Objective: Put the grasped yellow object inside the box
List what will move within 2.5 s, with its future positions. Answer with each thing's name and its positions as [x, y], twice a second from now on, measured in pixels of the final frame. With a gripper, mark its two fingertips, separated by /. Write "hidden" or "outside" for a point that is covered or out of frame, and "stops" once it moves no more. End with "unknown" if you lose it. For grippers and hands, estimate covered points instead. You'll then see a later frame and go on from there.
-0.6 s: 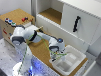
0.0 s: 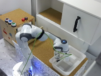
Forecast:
gripper: [66, 58]/[68, 56] [67, 59]/[70, 55] [69, 55]/[71, 50] [69, 48]/[70, 43] [68, 47]/[68, 42] [63, 41]/[62, 36]

